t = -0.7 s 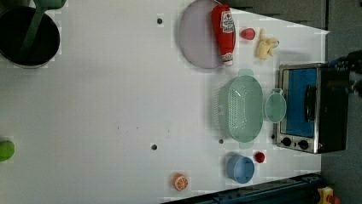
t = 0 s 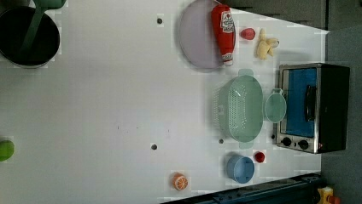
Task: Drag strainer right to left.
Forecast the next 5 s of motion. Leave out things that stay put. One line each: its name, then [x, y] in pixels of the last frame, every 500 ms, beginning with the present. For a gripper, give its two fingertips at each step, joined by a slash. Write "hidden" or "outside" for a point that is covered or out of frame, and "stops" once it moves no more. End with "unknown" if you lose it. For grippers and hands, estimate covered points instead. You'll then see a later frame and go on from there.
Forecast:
green oval strainer: [240, 109] [240, 109] [240, 109] [240, 109] [235, 108] [229, 109] [218, 107] [207, 108] [196, 108] [185, 106] [170, 105]
black robot gripper: outside [268, 110]/[281, 134] [249, 101]/[256, 125] [230, 101]/[233, 125] [225, 100]/[227, 124] [218, 100]/[219, 125] [205, 97]/[207, 123] [188, 98]/[191, 125] [177, 97]/[181, 125] [169, 95]/[172, 124] [154, 93]/[157, 122]

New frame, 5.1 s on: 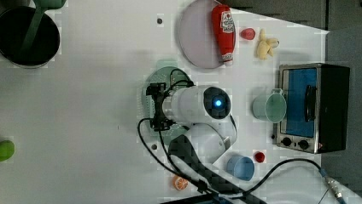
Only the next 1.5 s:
green oval strainer: [166, 105] [152, 113] [136, 117] [151, 116]
black robot gripper: [149, 92]/[152, 122] [131, 100]/[134, 131] [123, 104]/[127, 133] [173, 94]/[181, 125]

